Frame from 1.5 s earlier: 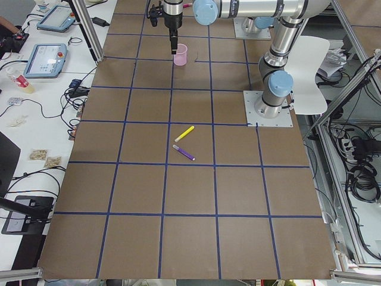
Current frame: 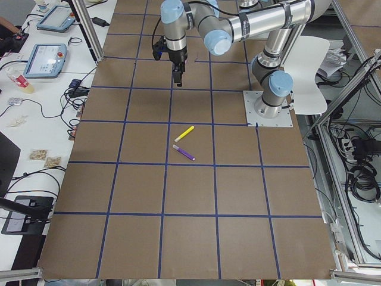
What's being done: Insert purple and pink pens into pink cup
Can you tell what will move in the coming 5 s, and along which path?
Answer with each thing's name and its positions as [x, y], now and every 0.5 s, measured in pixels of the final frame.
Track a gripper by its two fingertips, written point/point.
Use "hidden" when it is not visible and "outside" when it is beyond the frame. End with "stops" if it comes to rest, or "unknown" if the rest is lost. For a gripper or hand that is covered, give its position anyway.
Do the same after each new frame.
purple pen: [183, 153] [183, 153] [183, 153] [183, 153] [183, 153] [183, 154] [173, 137] [167, 119] [167, 99] [169, 83] [173, 71]
pink pen: hidden hidden [185, 6] [184, 5] [183, 4] [177, 8] [178, 26] [178, 41] [179, 49] [179, 55] [179, 56]
right gripper: [179, 86]/[177, 81] [177, 115]/[184, 108] [174, 144]/[190, 135] [176, 155]/[190, 146] [179, 159]/[188, 152] [180, 158]/[186, 154] [170, 140]/[175, 136] [163, 121]/[169, 118] [164, 100]/[169, 98] [166, 84]/[172, 82] [170, 72]/[176, 70]
left gripper: outside outside [181, 9]/[179, 6] [180, 8]/[179, 5] [179, 6]/[178, 3] [173, 10]/[173, 7] [173, 26]/[175, 23] [174, 38]/[176, 36] [175, 43]/[178, 41] outside outside

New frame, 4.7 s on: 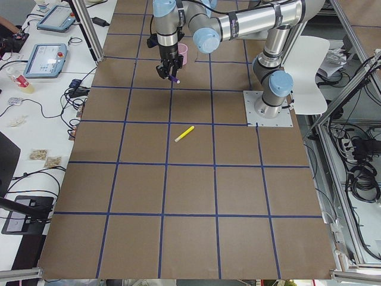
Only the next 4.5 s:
purple pen: [171, 77] [175, 66] [179, 55] [183, 44] [182, 49] [181, 53] stops
right gripper: [167, 78]/[173, 76] [172, 67]/[177, 65] [177, 55]/[181, 54] [181, 44]/[186, 44] [182, 46]/[186, 46] [180, 47]/[187, 48] [176, 45]/[188, 47] [172, 44]/[187, 46] [168, 45]/[183, 43] [165, 45]/[179, 40]

